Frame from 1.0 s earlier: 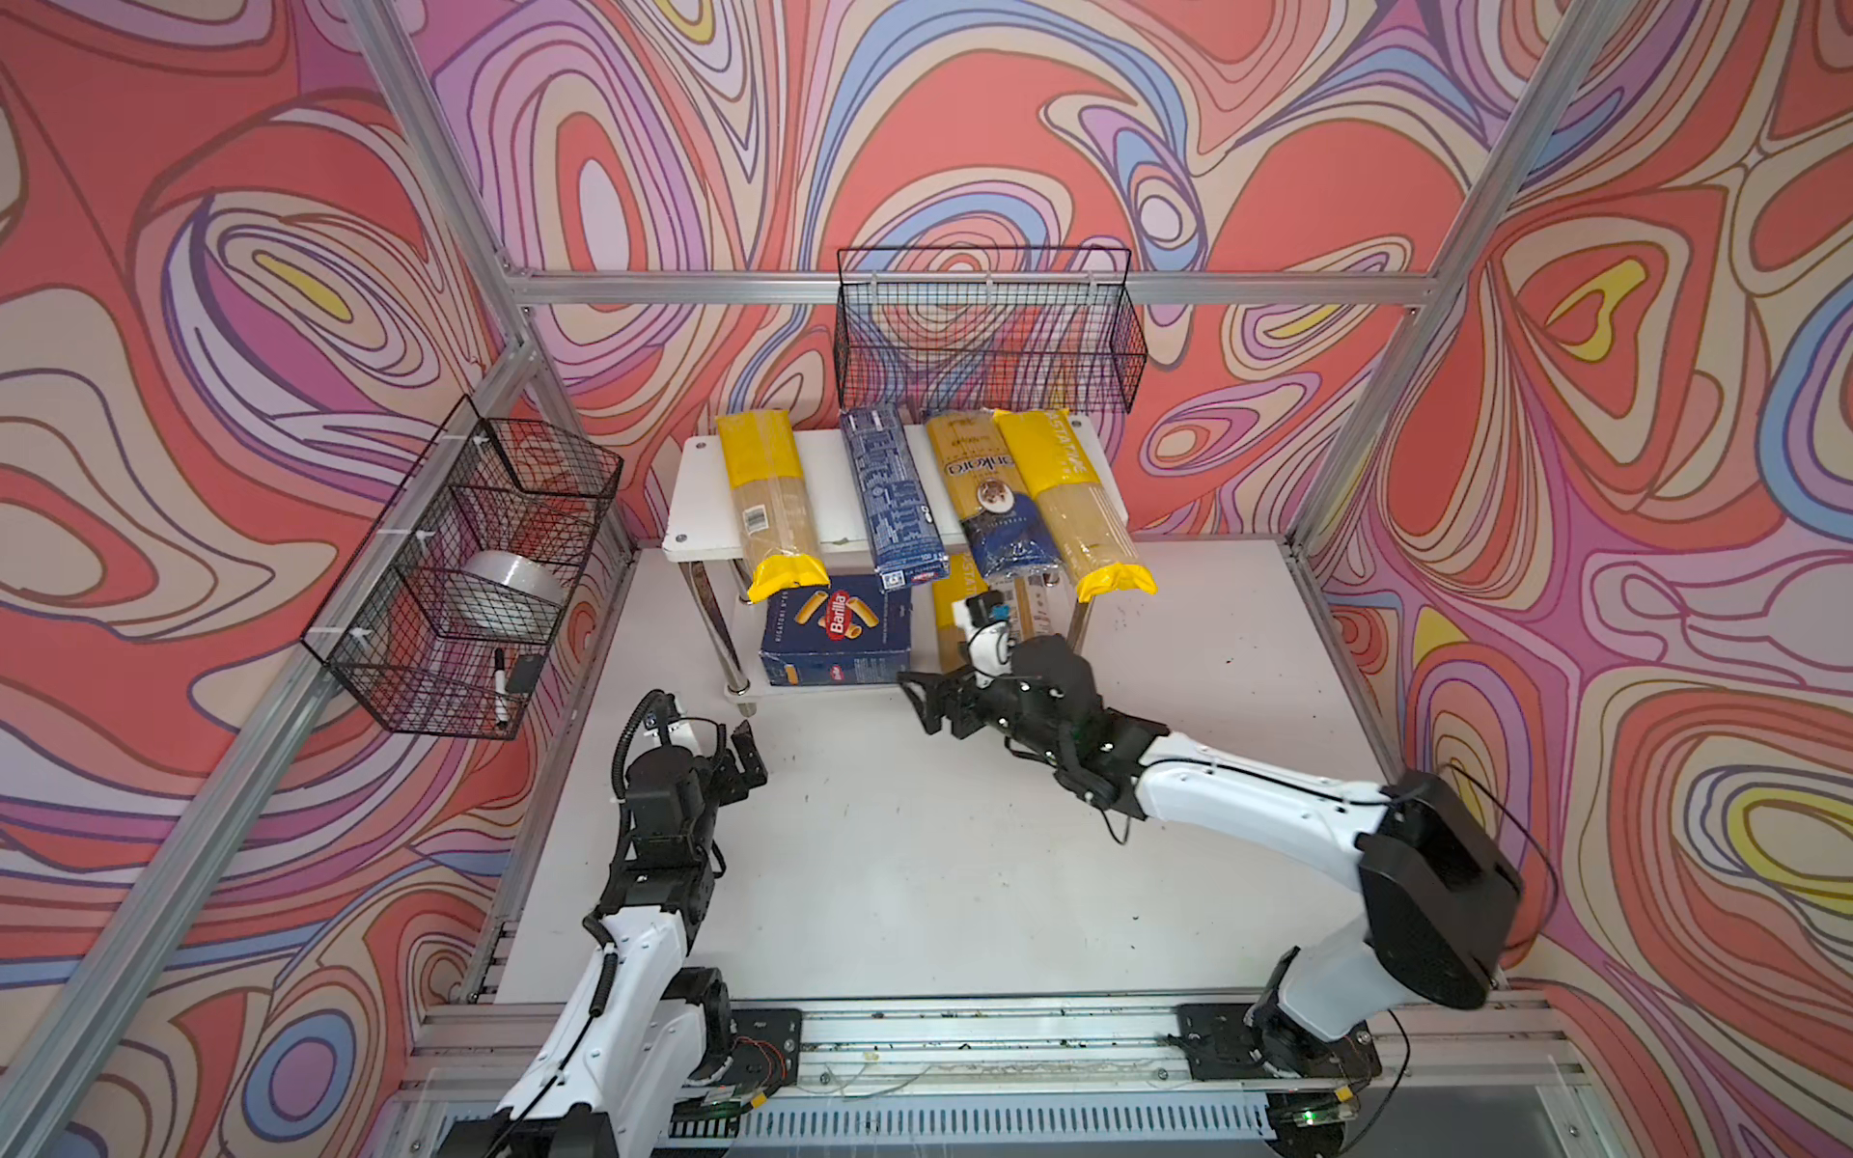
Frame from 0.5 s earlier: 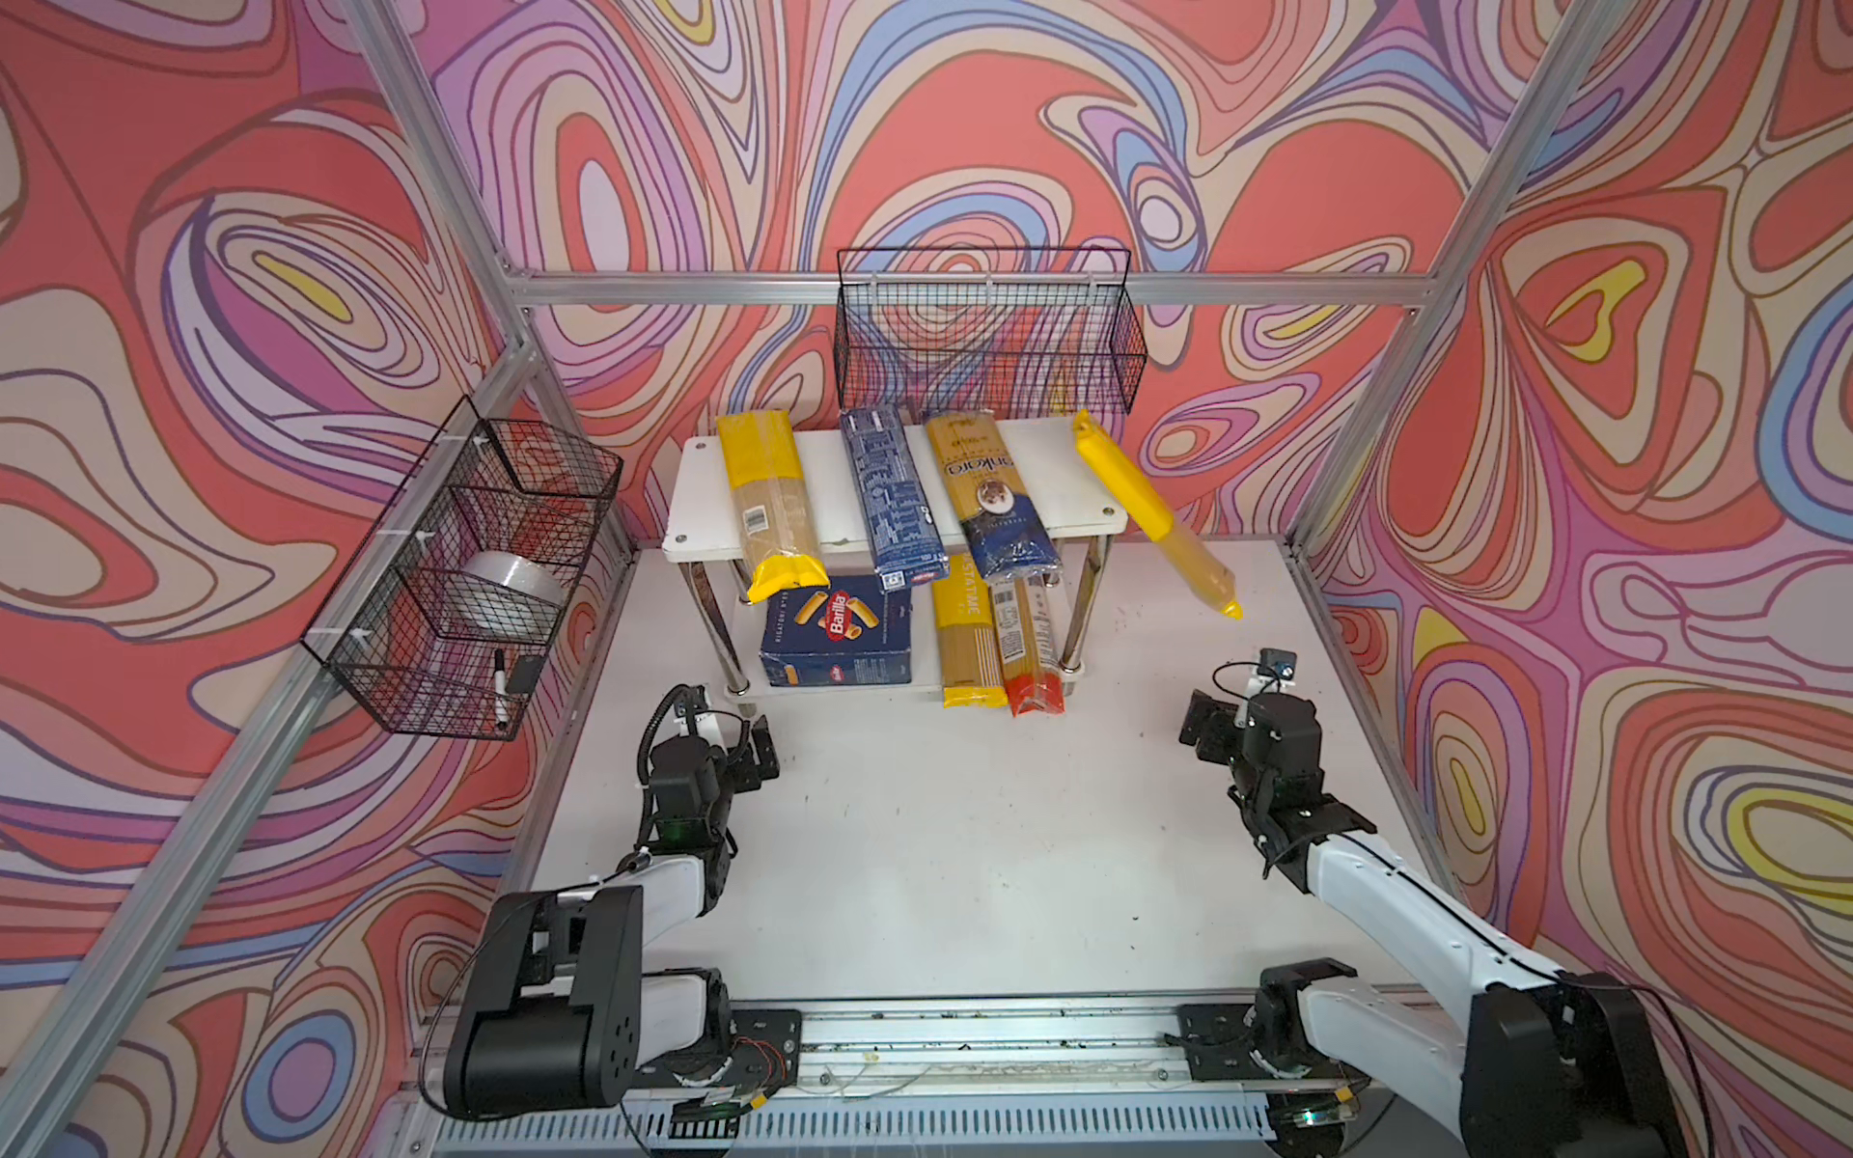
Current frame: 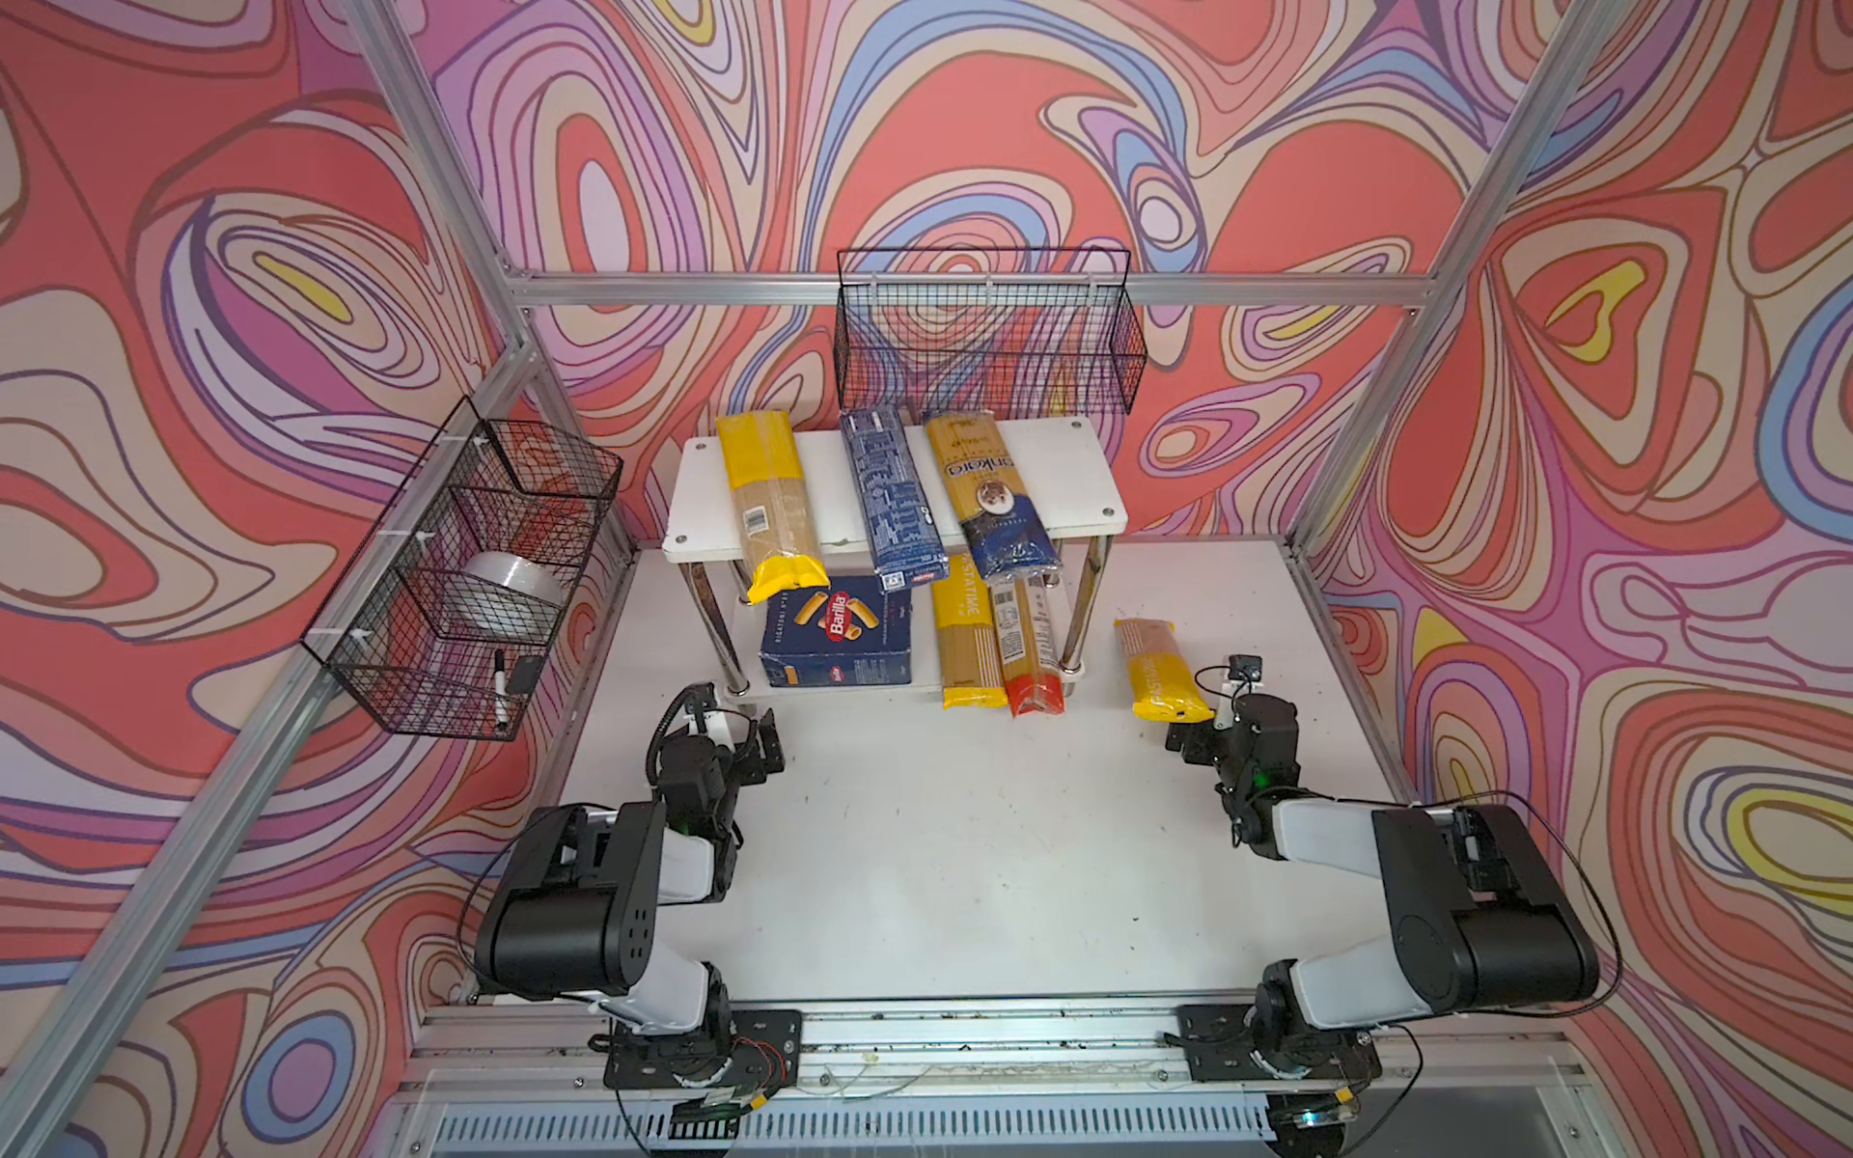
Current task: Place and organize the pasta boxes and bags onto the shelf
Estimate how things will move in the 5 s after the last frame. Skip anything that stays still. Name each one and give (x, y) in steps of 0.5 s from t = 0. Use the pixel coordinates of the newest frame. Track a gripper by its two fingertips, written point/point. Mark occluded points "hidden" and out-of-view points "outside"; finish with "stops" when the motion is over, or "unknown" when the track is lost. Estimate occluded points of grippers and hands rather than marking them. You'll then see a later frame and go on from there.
yellow spaghetti bag: (1161, 672) (1145, 679) (1128, 687) (1112, 695) (1125, 696) (1138, 698) (1138, 701) (1135, 701) (1142, 704) (1149, 708) (1178, 663)
robot's left gripper: (700, 720)/(771, 713) (701, 715)/(771, 708) (685, 662)/(762, 656) (730, 732)/(798, 722) (749, 739)/(814, 733) (745, 737)/(812, 732) (734, 739)/(804, 735) stops
robot's right gripper: (1174, 704)/(1241, 710) (1196, 652)/(1264, 671) (1142, 692)/(1204, 716) (1094, 685)/(1154, 705) (1094, 701)/(1156, 716) (1122, 726)/(1188, 743) (1107, 731)/(1170, 740) (1104, 717)/(1166, 722) (1114, 715)/(1155, 719) (1134, 722)/(1147, 723) (1166, 692)/(1180, 694)

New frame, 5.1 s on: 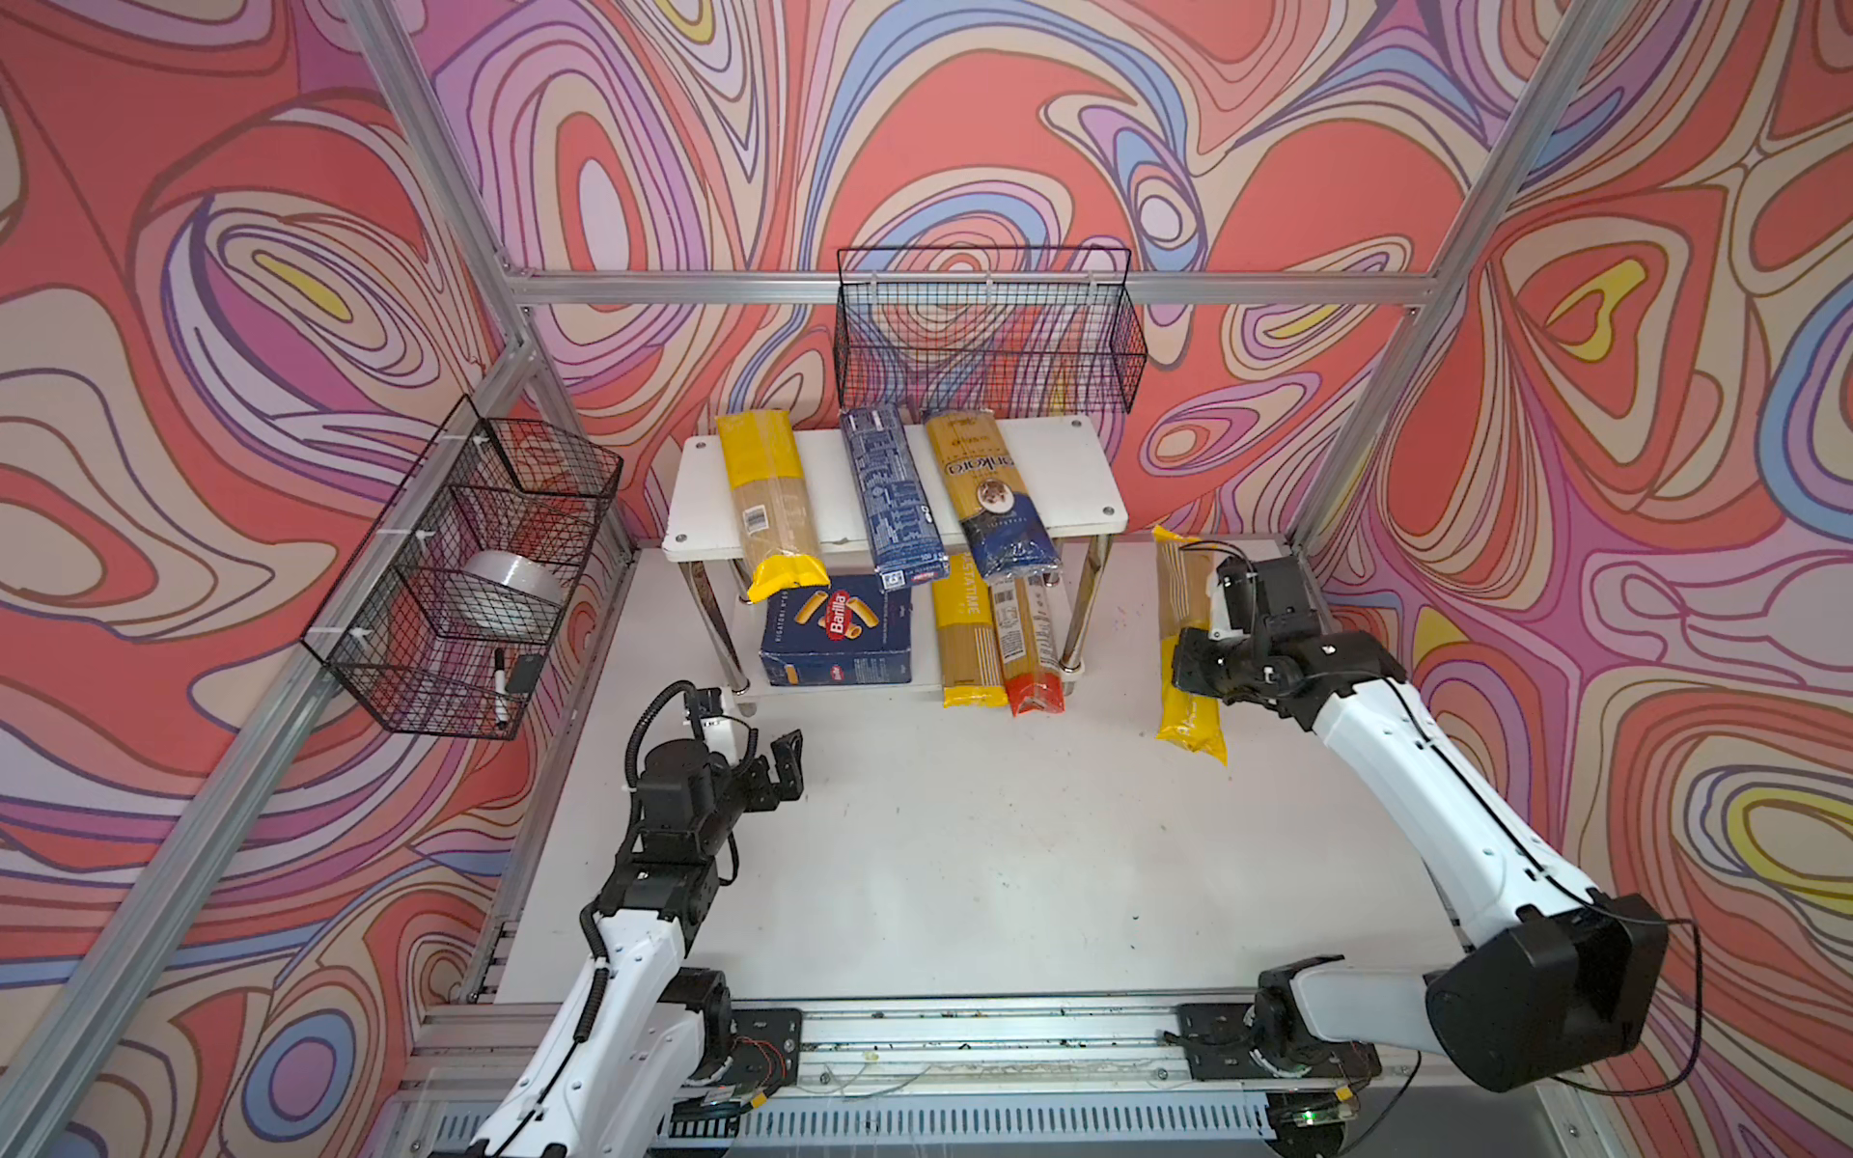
yellow spaghetti bag: (1190, 643) (1148, 566) (1110, 507) (1083, 499) (1063, 494) stops
robot's left gripper: (727, 741)/(799, 736) (727, 741)/(799, 736) (727, 742)/(799, 736) (727, 742)/(799, 737) (727, 742)/(799, 737) (724, 745)/(796, 739) (702, 741)/(778, 734) (677, 734)/(753, 721) (693, 734)/(765, 724) (705, 693)/(775, 688) unknown
robot's right gripper: (1177, 662)/(1191, 665) (1177, 569)/(1194, 570) (1099, 528)/(1114, 527) (1066, 492)/(1080, 490) (1048, 476)/(1088, 475) (1079, 469)/(1139, 466) (1224, 599)/(1306, 608) (1214, 683)/(1291, 696) (1190, 701)/(1259, 711) (1161, 673)/(1225, 673) unknown

